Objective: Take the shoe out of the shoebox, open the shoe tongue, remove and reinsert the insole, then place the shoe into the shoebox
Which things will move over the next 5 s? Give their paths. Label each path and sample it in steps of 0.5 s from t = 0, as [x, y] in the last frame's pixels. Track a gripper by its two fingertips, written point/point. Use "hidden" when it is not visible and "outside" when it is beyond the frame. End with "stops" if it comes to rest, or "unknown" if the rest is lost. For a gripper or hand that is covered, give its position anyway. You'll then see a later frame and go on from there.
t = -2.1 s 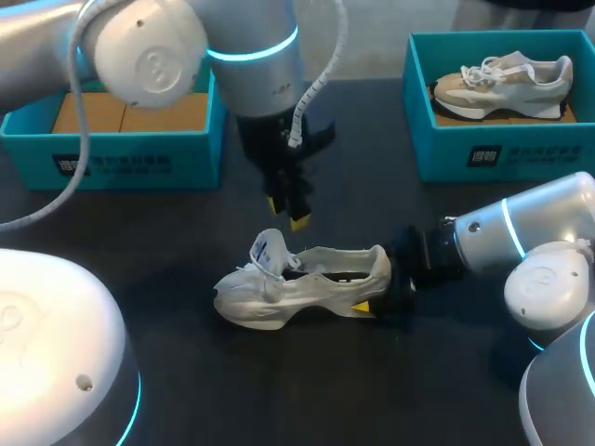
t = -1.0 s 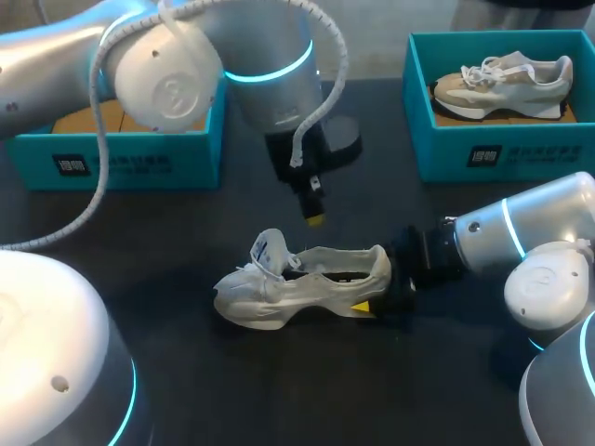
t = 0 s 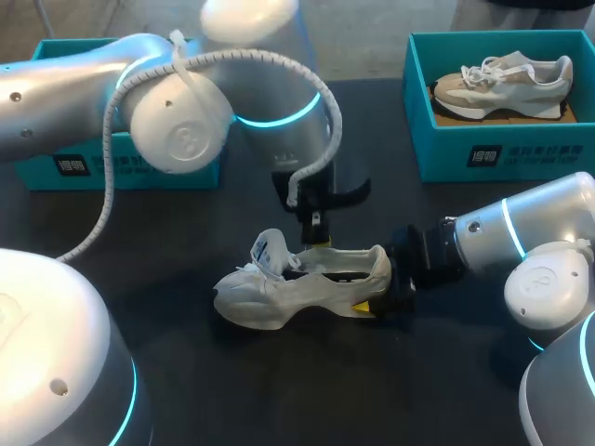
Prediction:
robot's left gripper: [325, 247]/[325, 248] [336, 264]/[336, 264] [344, 281]/[344, 282] [339, 292]/[339, 293] [338, 289]/[335, 303] [334, 287]/[330, 307] [329, 290]/[327, 300] [327, 291]/[327, 293] [321, 283]/[321, 285] [320, 275]/[320, 277] [323, 268]/[323, 270]

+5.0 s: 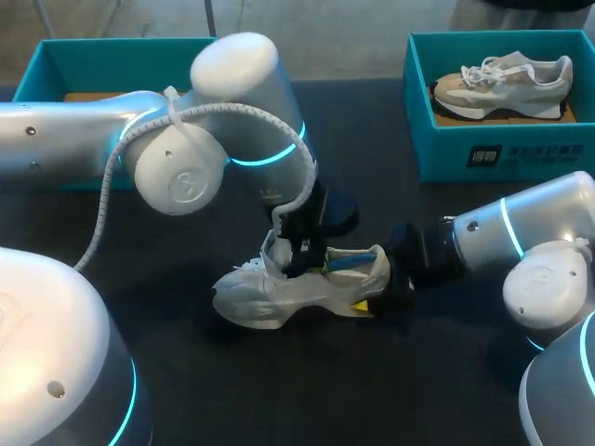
blue and black insole: [306, 273] [308, 266] [311, 266] [314, 265] [314, 265] [315, 264] [322, 257] [335, 243] [349, 219] [347, 193] [345, 167]
robot's left gripper: [323, 268]/[323, 270] [324, 257]/[324, 258] [337, 251]/[336, 263] [346, 248]/[344, 268] [344, 248]/[344, 265] [347, 255]/[348, 269] [353, 254]/[354, 257] [369, 229]/[369, 231] [377, 201]/[377, 204] [373, 165]/[373, 167] [359, 144]/[359, 147]

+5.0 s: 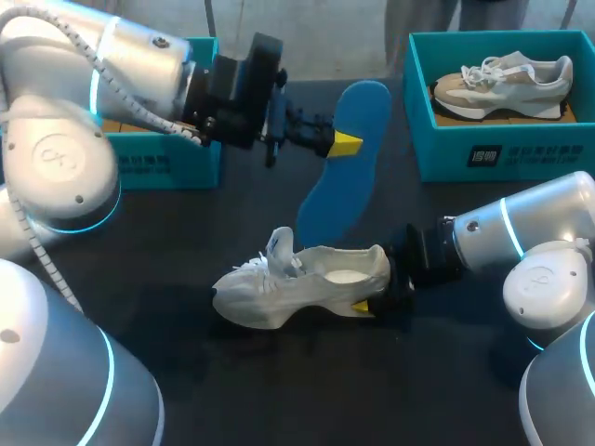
blue and black insole: [345, 167] [341, 172] [351, 165] [357, 148] [365, 137] [374, 142] [381, 162] [384, 179] [386, 184] stops
robot's left gripper: [359, 144]/[359, 147] [354, 148]/[355, 150] [360, 125]/[360, 126] [360, 95]/[360, 95] [363, 68]/[363, 68] [375, 79]/[374, 78] [383, 102]/[382, 101] [388, 124]/[388, 123] stops

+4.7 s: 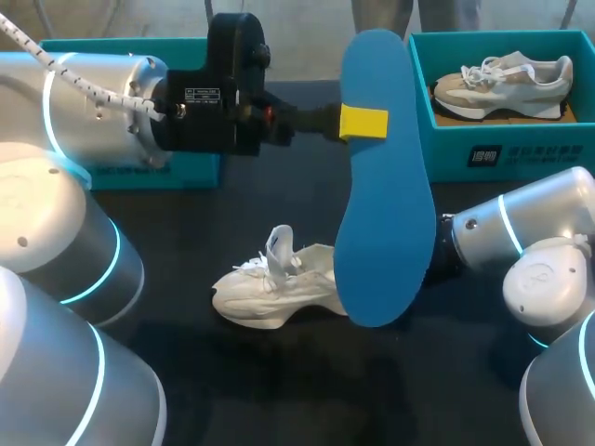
robot's right gripper: [354, 311]/[351, 269] [360, 302]/[358, 259] [363, 295]/[361, 250] [366, 283]/[365, 239] [366, 280]/[366, 235] [364, 280]/[365, 234] [360, 281]/[361, 235] [360, 281]/[361, 236] [360, 281]/[362, 236] [350, 270]/[350, 227] [333, 271]/[330, 230]

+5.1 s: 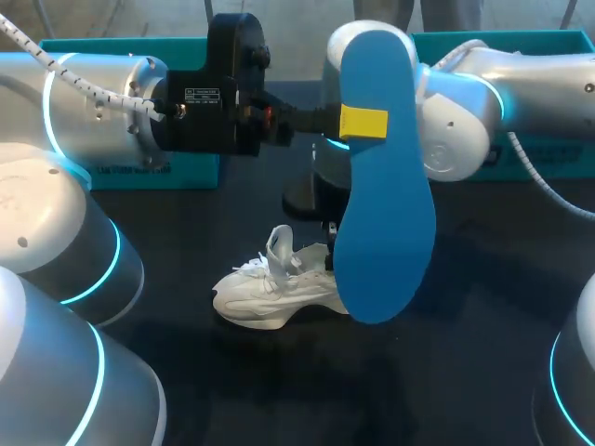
beige and white sneaker: [300, 285] [300, 285] [303, 281] [306, 275] [312, 271] [314, 263] [316, 256] [319, 262] [321, 270] stops
robot's right gripper: [331, 273]/[328, 232] [326, 270]/[324, 248] [328, 265]/[327, 263] [331, 264]/[332, 263] [340, 271]/[341, 270] [346, 273]/[348, 272] [337, 258]/[338, 258] [339, 271]/[341, 271] [337, 283]/[339, 283] [321, 281]/[341, 283] [319, 270]/[363, 278]

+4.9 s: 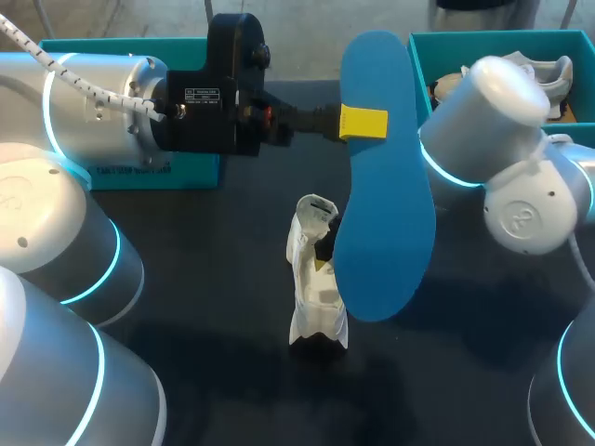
blue and black insole: [385, 182] [385, 182] [385, 182] [385, 182] [385, 182] [382, 179] [367, 162] [348, 146] [346, 149] [345, 150] [334, 152]
robot's left gripper: [387, 126]/[386, 126] [387, 126]/[386, 126] [387, 126]/[386, 126] [387, 126]/[386, 126] [387, 126]/[386, 126] [390, 137]/[390, 137] [372, 141]/[372, 143] [354, 139]/[353, 143] [352, 140]/[351, 144] [351, 140]/[350, 144] [335, 153]/[335, 157]
robot's right gripper: [317, 270]/[361, 278] [315, 247]/[355, 261] [349, 212]/[376, 236] [373, 186]/[387, 218] [385, 157]/[388, 191] [386, 158]/[390, 192] [388, 144]/[391, 179] [387, 137]/[391, 173] stops

